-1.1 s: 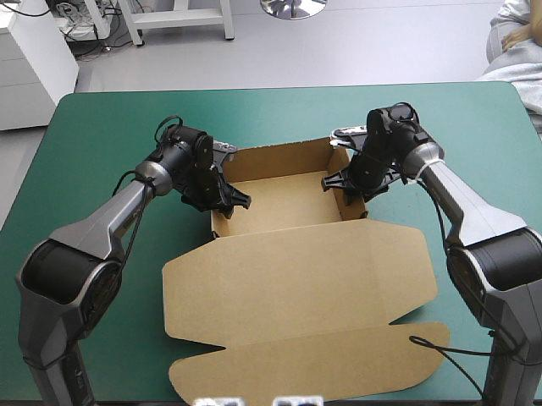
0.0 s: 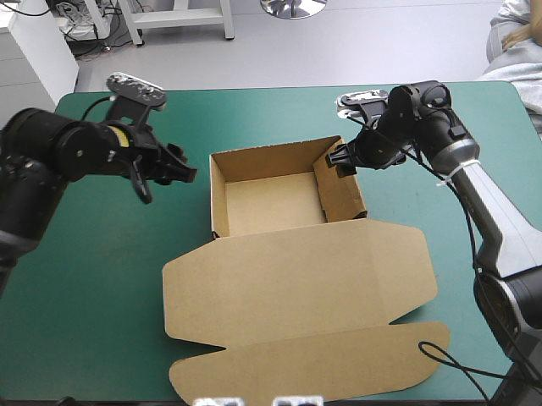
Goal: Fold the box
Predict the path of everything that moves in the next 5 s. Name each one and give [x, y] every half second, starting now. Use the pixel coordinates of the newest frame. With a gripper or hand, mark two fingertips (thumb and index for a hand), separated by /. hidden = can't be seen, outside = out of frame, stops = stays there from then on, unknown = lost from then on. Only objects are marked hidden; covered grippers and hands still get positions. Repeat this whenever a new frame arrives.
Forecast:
brown cardboard box with open lid: [300, 276] [300, 276] [300, 276] [300, 274] [329, 260] [371, 240] [412, 231] [454, 221] [459, 220] stops
left gripper: [176, 152]/[188, 175] [114, 235]/[129, 274] [107, 317]/[127, 348] [108, 317]/[128, 347] [108, 318]/[129, 346] [107, 320]/[129, 345] [108, 318]/[129, 343] [108, 316]/[130, 342] [109, 314]/[130, 340] [109, 312]/[131, 339] [112, 306]/[132, 334]
right gripper: [340, 175]/[352, 163] [340, 176]/[352, 165] [338, 185]/[352, 172] [344, 193]/[353, 186] [371, 180]/[380, 175] [411, 157]/[420, 152] [464, 160]/[474, 154] [517, 163]/[528, 156] [527, 108]/[539, 111] [500, 73]/[526, 85] [430, 160]/[445, 143]
person's hand: [503, 40]/[503, 50] [503, 40]/[503, 50] [503, 40]/[503, 50] [503, 40]/[503, 50] [503, 40]/[503, 50] [503, 40]/[503, 50] outside outside outside outside [501, 21]/[508, 41]

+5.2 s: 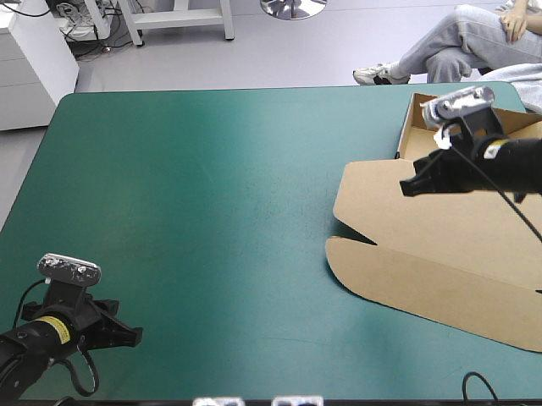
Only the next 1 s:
right gripper: [408, 187]/[419, 162] [416, 272]/[427, 236] [423, 341]/[433, 296]
person's hand: [501, 21]/[508, 41] [484, 31]/[491, 47] [470, 39]/[477, 52]

